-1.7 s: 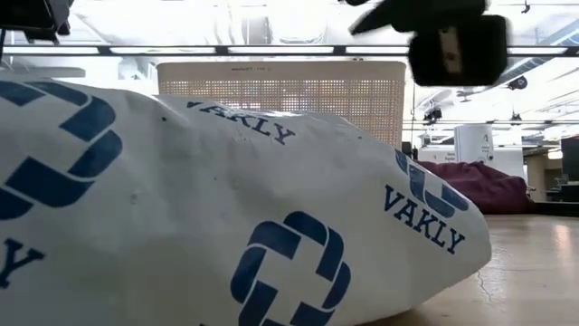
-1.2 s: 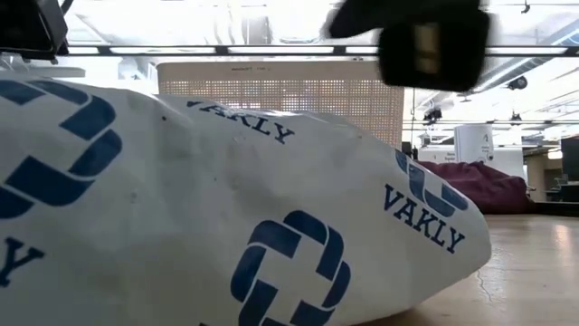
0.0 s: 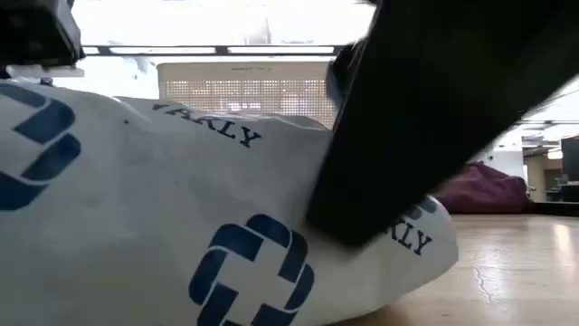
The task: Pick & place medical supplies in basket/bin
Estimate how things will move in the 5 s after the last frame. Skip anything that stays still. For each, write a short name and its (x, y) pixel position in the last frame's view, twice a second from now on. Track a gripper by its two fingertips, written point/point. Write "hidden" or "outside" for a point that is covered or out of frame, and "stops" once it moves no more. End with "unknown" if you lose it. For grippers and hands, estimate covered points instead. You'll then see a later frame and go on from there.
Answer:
white Vakly plastic bag with blue logos: (188, 210) (152, 187) (117, 163) (101, 158) (115, 181) (123, 195) (104, 174) (85, 153) (85, 142) (87, 139) (82, 140)
robot's left gripper: outside outside (57, 190)/(33, 167) (51, 170)/(25, 143) (103, 93)/(78, 54) (93, 101)/(57, 53) (68, 180)/(20, 138) (61, 216)/(19, 186) (90, 219)/(60, 194) stops
robot's right gripper: (310, 216)/(309, 216) (179, 140)/(219, 150) (109, 17)/(143, 49) (173, 91)/(207, 111) (365, 67)/(430, 138) (188, 121)/(335, 228) (154, 154)/(236, 223) (64, 1)/(134, 88) (89, 16)/(162, 96) (131, 57)/(213, 125) (111, 7)/(198, 83)

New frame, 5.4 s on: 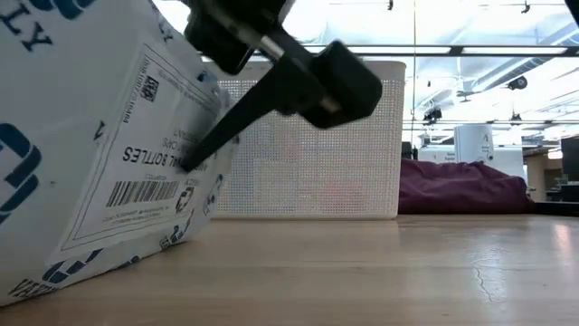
white Vakly plastic bag with blue logos: (90, 138) (100, 131) (137, 27) (303, 5) hidden hidden hidden hidden hidden hidden hidden
robot's left gripper: (98, 212)/(71, 187) (116, 166)/(93, 136) (104, 61)/(89, 27) (108, 36)/(98, 4) (110, 55)/(103, 25) outside outside outside outside (139, 48)/(128, 28) (148, 85)/(143, 68)
robot's right gripper: (80, 89)/(189, 159) (131, 126)/(204, 167) outside/(209, 10) (307, 7)/(325, 18) (301, 55)/(329, 67) outside/(357, 14) outside/(393, 14) outside/(429, 7) outside/(444, 25) (455, 36)/(446, 65) (450, 63)/(443, 90)

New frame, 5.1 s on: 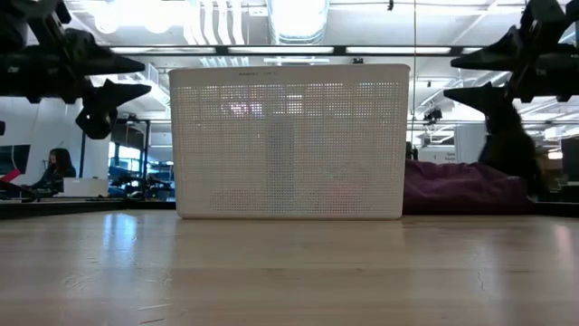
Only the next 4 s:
robot's left gripper: (149, 88)/(144, 71) (147, 82)/(141, 65) (155, 94)/(155, 80) (158, 110)/(160, 97) (160, 124)/(163, 112) (160, 135)/(163, 124) stops

